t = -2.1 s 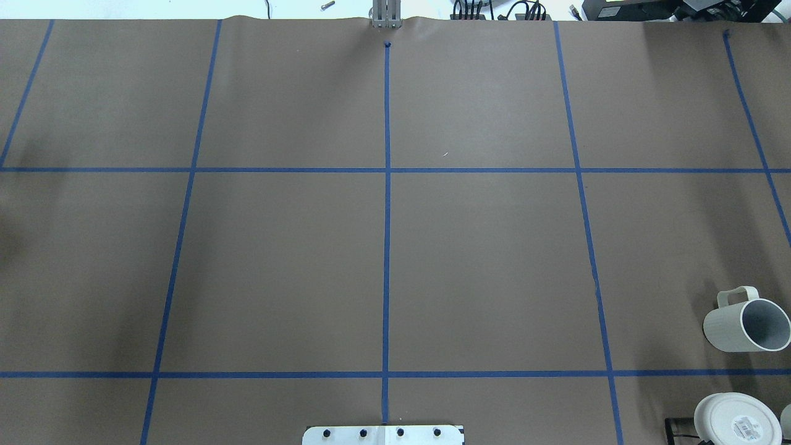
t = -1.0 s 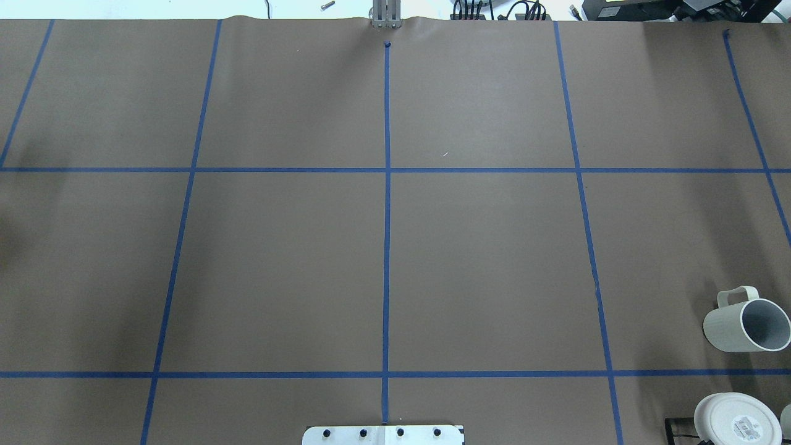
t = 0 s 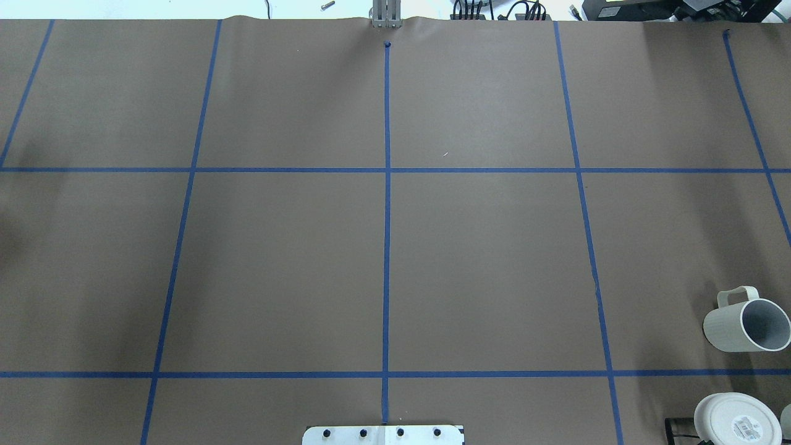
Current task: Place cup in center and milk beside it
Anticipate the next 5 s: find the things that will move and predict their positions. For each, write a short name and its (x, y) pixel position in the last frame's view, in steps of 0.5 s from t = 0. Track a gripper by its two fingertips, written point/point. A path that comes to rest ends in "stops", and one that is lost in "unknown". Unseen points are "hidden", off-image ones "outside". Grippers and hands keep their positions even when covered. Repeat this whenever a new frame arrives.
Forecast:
white mug: (746, 321) (746, 321) (746, 321) (746, 321) (746, 321) (746, 321) (743, 317) (711, 266) (625, 194) (511, 136) (440, 142)
right gripper: outside outside (769, 199)/(790, 204) (776, 266)/(790, 271) (772, 301)/(790, 306) (761, 314)/(790, 318) (760, 312)/(775, 312) (735, 261)/(747, 261) (647, 185)/(659, 186) (525, 122)/(535, 126) (448, 129)/(458, 132)

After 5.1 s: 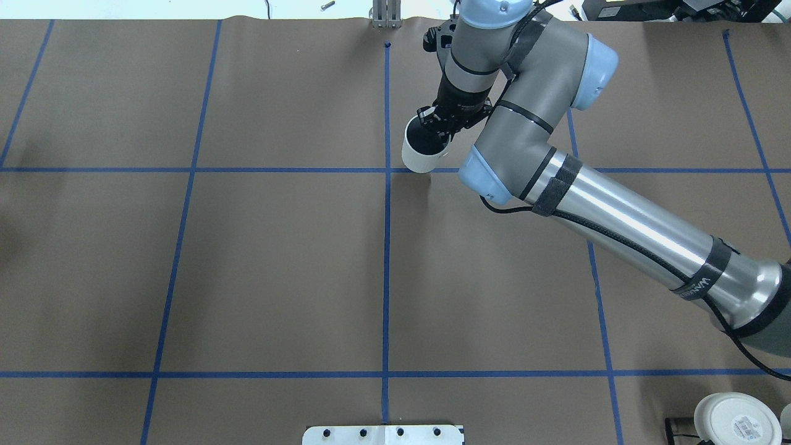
white mug: (425, 143) (402, 156) stops
right gripper: (433, 130)/(442, 133) (408, 142)/(421, 146) (404, 129)/(436, 132) (419, 100)/(470, 97) (481, 75)/(534, 78) (533, 83)/(585, 87) (548, 84)/(599, 89) stops

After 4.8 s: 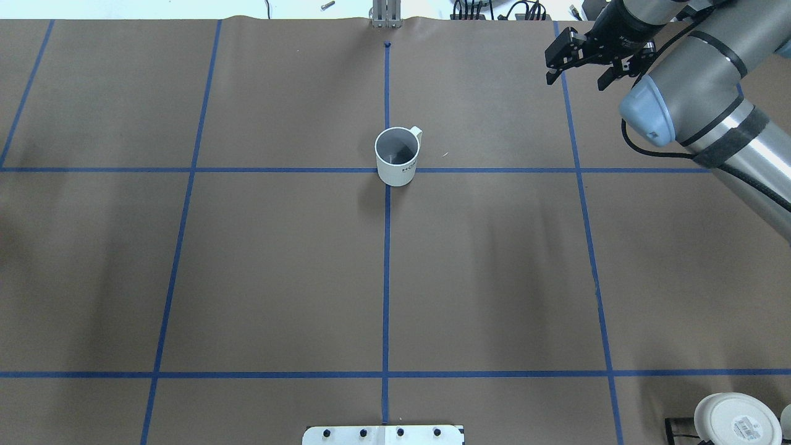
blue and white milk carton: hidden hidden hidden hidden hidden (17, 94) (110, 99) (231, 105) (320, 125) (346, 138) (352, 143)
left gripper: outside outside outside outside outside outside outside (203, 72)/(252, 68) (277, 96)/(326, 90) (307, 116)/(355, 110) (307, 129)/(361, 121)
right gripper: (550, 83)/(601, 88) (550, 84)/(601, 90) (550, 85)/(601, 91) (550, 86)/(601, 91) (550, 87)/(601, 92) (552, 87)/(603, 94) (556, 88)/(607, 94) (560, 88)/(611, 94) (561, 88)/(612, 94) stops

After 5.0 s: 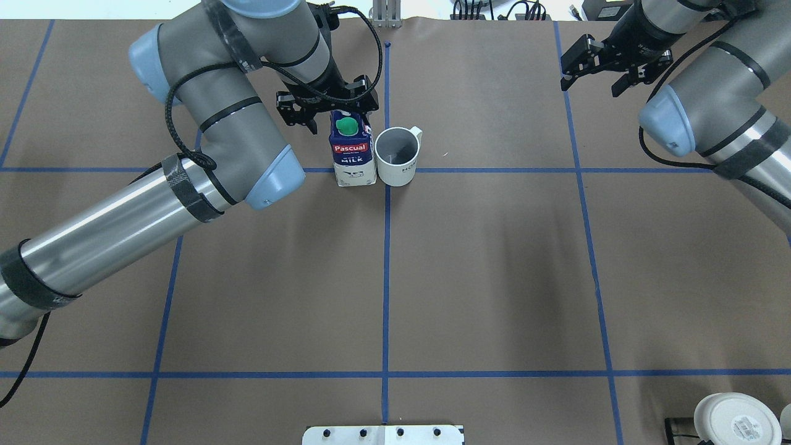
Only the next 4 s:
left gripper: (313, 130)/(366, 121) (234, 125)/(287, 119) (155, 121)/(209, 117) outside outside outside outside outside outside
right gripper: (565, 89)/(615, 95) (597, 100)/(648, 105) (629, 110)/(681, 115) (727, 109)/(762, 115) outside outside outside outside outside

